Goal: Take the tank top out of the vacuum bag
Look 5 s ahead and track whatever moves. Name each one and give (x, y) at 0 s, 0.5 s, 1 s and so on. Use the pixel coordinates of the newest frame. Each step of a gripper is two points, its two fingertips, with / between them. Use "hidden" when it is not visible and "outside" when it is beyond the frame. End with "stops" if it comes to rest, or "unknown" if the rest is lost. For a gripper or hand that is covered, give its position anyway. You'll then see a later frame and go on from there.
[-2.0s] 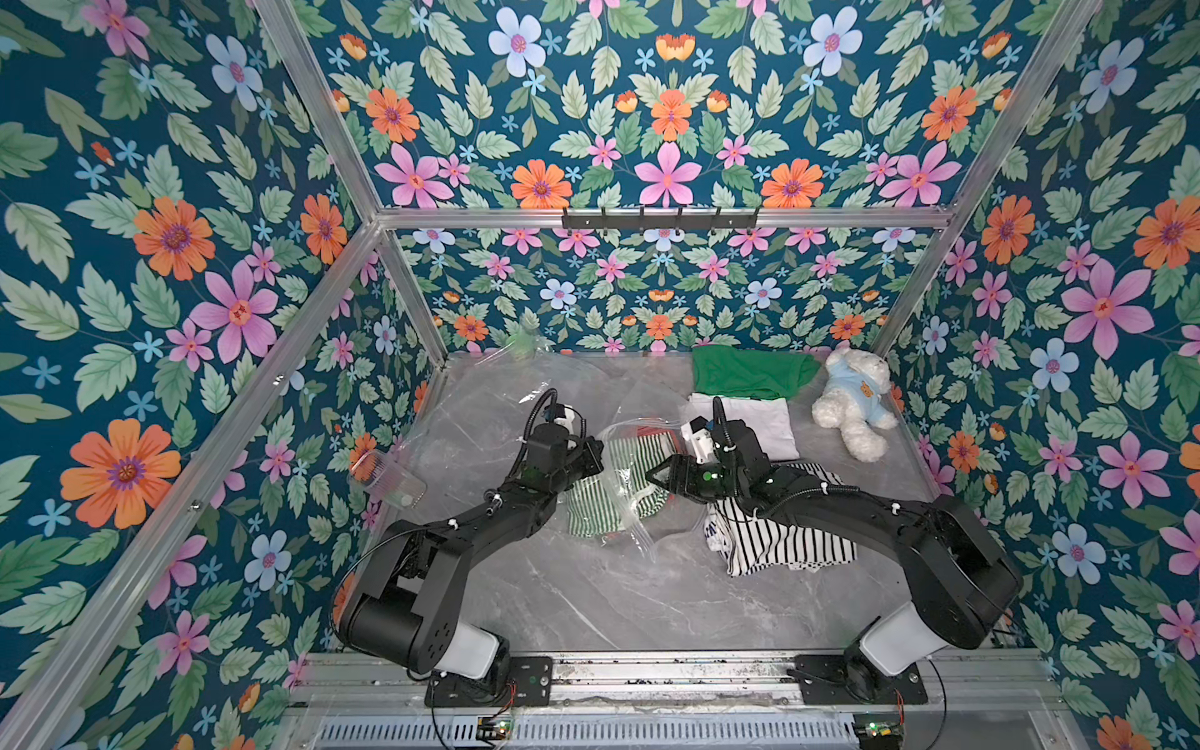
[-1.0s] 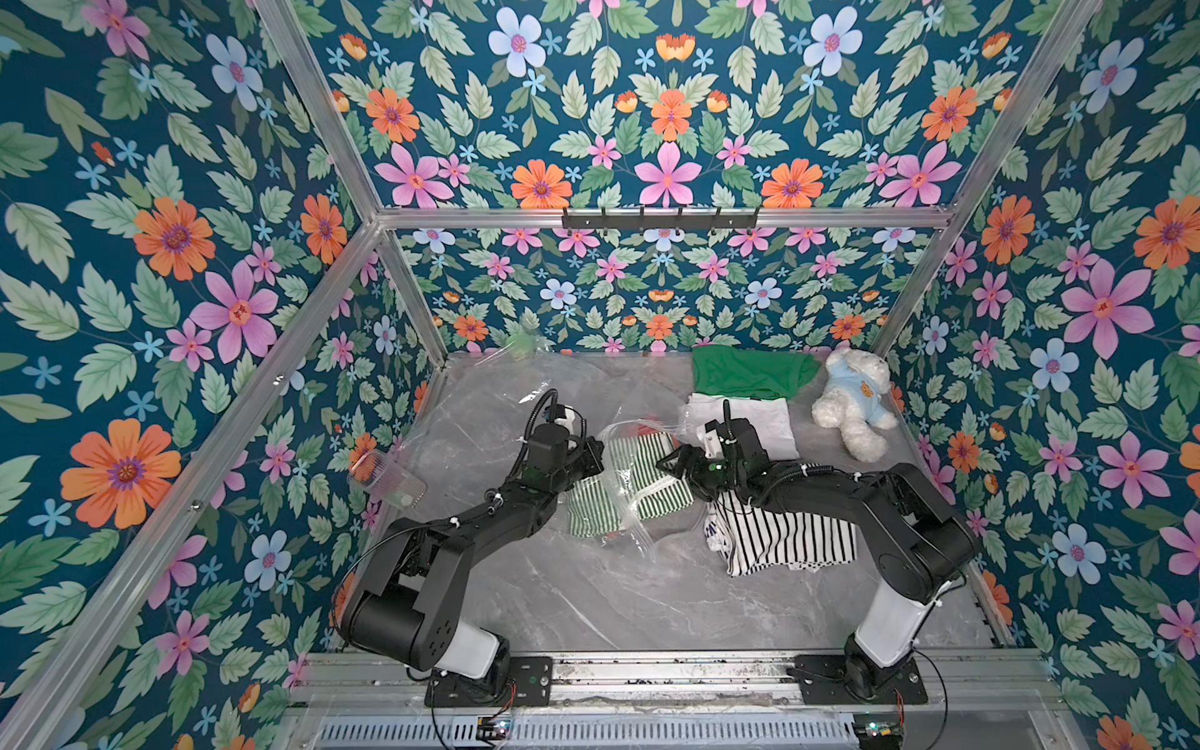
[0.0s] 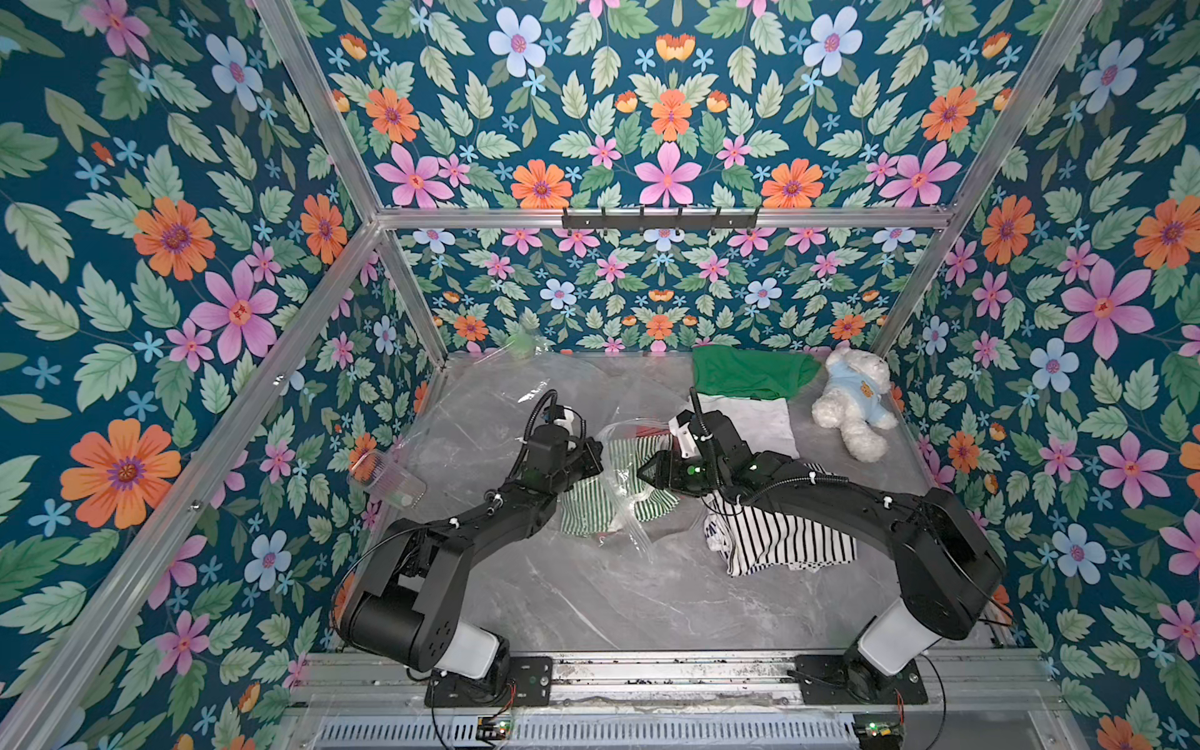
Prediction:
green-and-white striped tank top: (619, 487) (619, 487) (620, 488) (633, 491) (671, 490) (709, 494) (744, 502) (766, 508) (772, 510) (778, 505) (785, 505)
robot's right gripper: (639, 473)/(660, 478) (636, 479)/(662, 484) (653, 471)/(656, 472) (666, 470)/(668, 470) (701, 469)/(703, 469) (739, 465)/(742, 466) (785, 468)/(788, 468) (810, 491)/(814, 492) (829, 488)/(832, 489) (837, 488)/(840, 489) (837, 494)/(864, 504)

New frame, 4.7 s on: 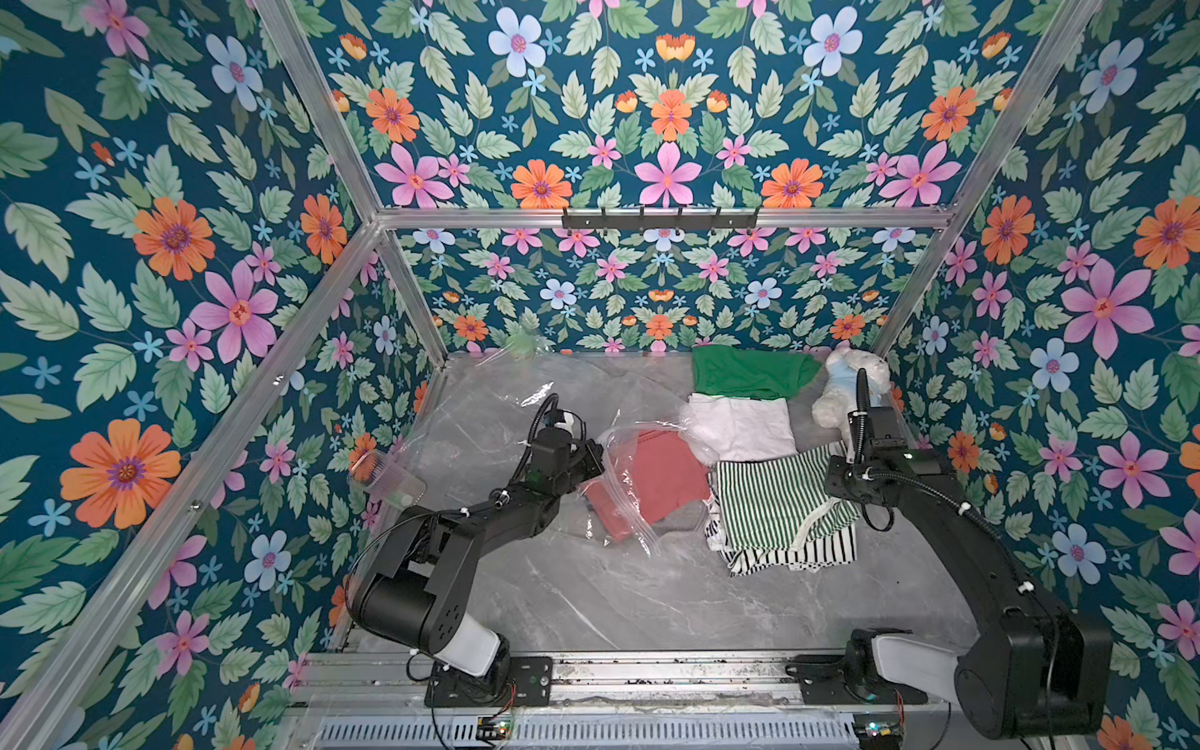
robot's right gripper: (838, 485)/(841, 486) (838, 483)/(879, 498) (748, 495)/(783, 495) (727, 526)/(749, 519) (739, 533)/(740, 532) (712, 517)/(742, 511) (682, 461)/(706, 464) (674, 460)/(697, 464) (658, 477)/(670, 478) (662, 478)/(690, 481) (657, 485)/(677, 489)

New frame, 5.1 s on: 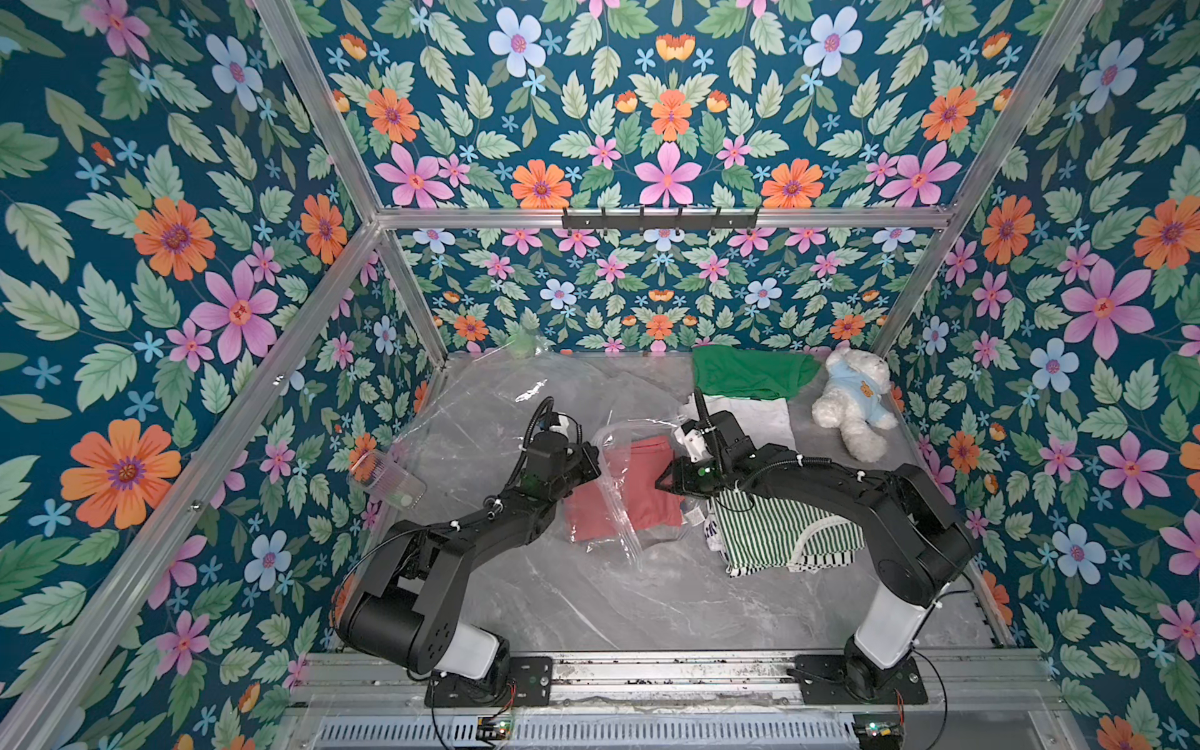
red folded garment: (624, 491) (621, 495) (619, 496) (618, 497) (615, 497) (613, 497) (627, 492) (661, 487) (706, 484) (742, 486) (754, 484)
robot's right gripper: (656, 485)/(670, 488) (653, 494)/(658, 495) (650, 499)/(671, 506) (637, 488)/(648, 495) (634, 490)/(650, 500) (635, 495)/(649, 505) (652, 488)/(654, 489) (676, 482)/(678, 482) (723, 476)/(725, 476) (760, 475)/(763, 475) (762, 465)/(765, 465)

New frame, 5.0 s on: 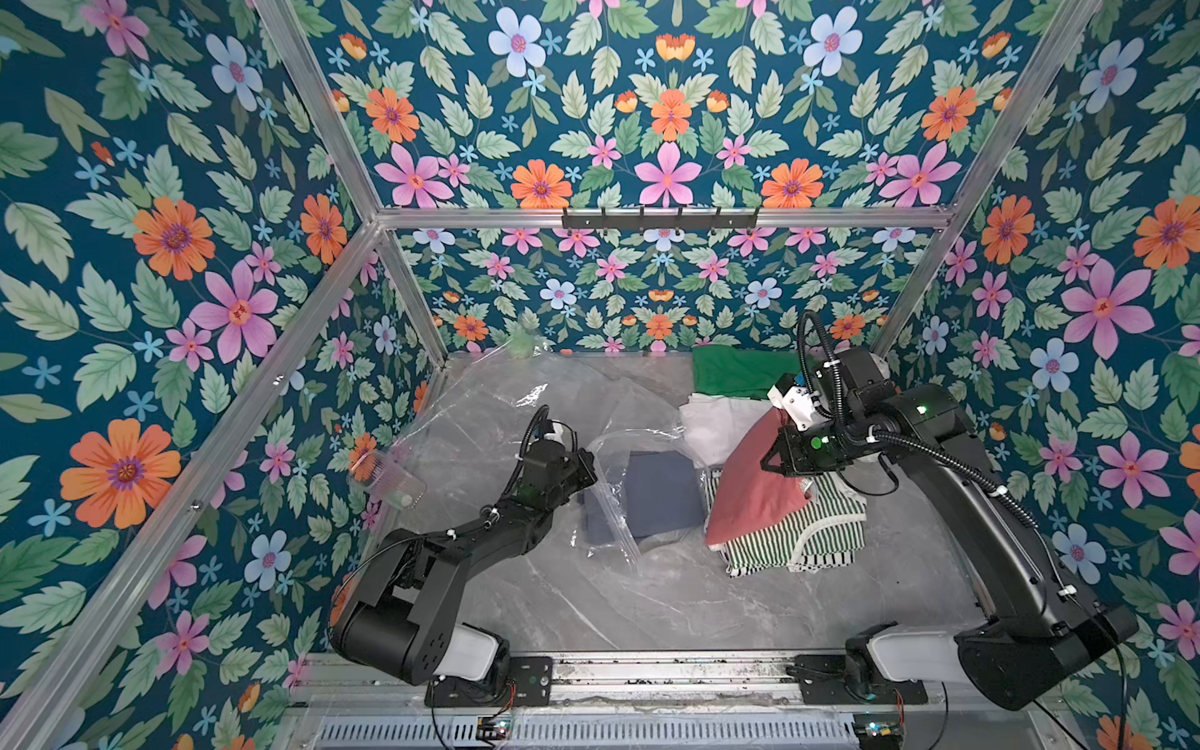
red folded garment: (754, 484) (745, 493) (762, 501) (766, 493) (769, 476) (765, 488) (777, 502) (790, 516) (797, 527) stops
robot's right gripper: (762, 465)/(765, 465) (769, 479)/(771, 479) (791, 486)/(794, 486) (791, 467)/(794, 467) (782, 459)/(785, 459) (777, 469)/(779, 469) (802, 485)/(805, 485) (826, 515)/(829, 515) (813, 482)/(863, 486) (734, 493)/(770, 486) (726, 501)/(757, 490)

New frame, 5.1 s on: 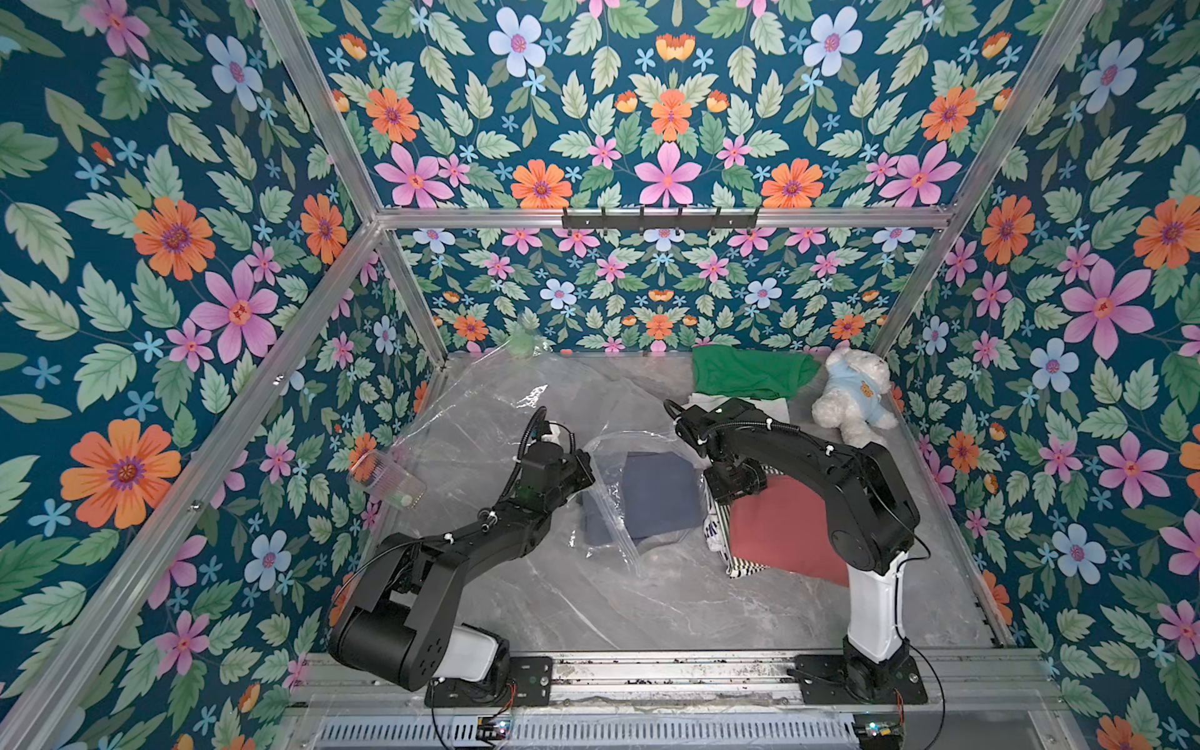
robot's right gripper: (735, 503)/(757, 494) (744, 495)/(747, 494) (717, 511)/(751, 496) (797, 516)/(833, 546) (810, 546)/(839, 588) (803, 557)/(816, 588) (824, 542)/(824, 544) (825, 517)/(848, 550) (785, 479)/(815, 497) (690, 469)/(723, 473) (662, 471)/(691, 475)

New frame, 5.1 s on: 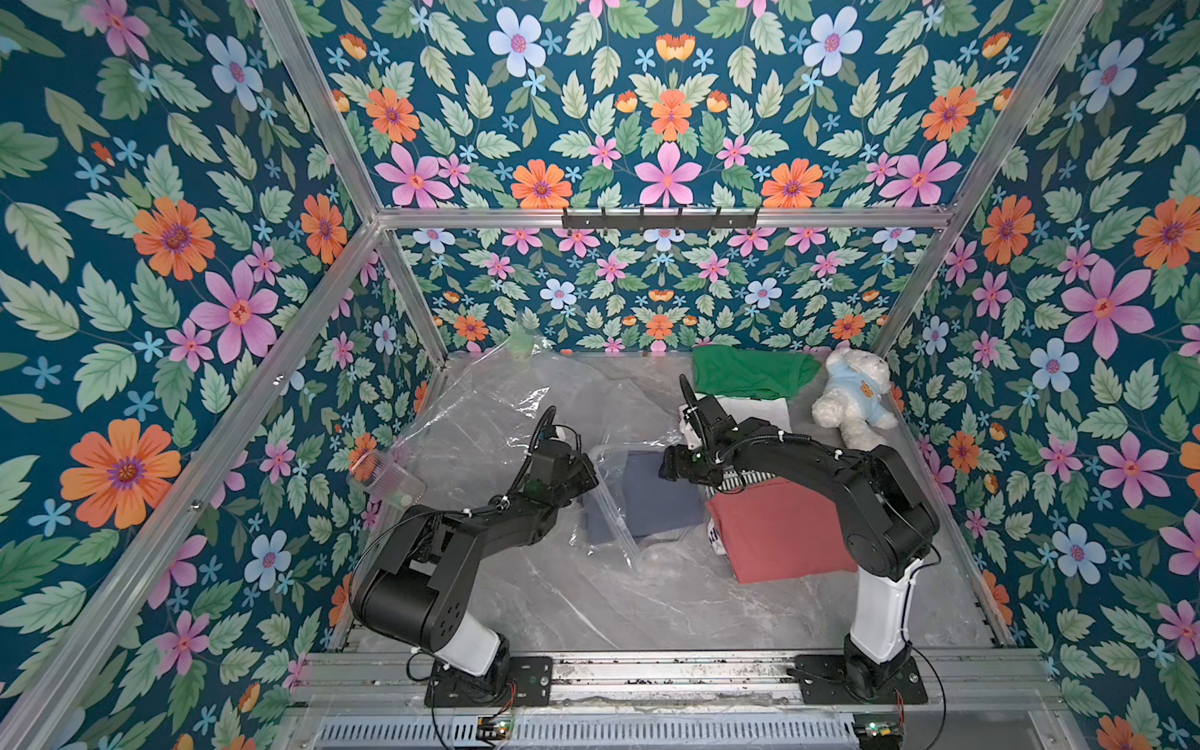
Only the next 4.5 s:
slate-blue folded garment: (645, 495) (645, 495) (642, 497) (634, 499) (633, 499) (632, 499) (630, 499) (627, 498) (637, 490) (666, 478)
robot's right gripper: (661, 474)/(690, 478) (655, 478)/(693, 483) (669, 487)/(704, 491) (658, 485)/(680, 490) (639, 472)/(657, 479) (652, 481)/(685, 489) (646, 490)/(672, 499) (641, 483)/(647, 486) (661, 470)/(664, 471) (684, 457)/(686, 457)

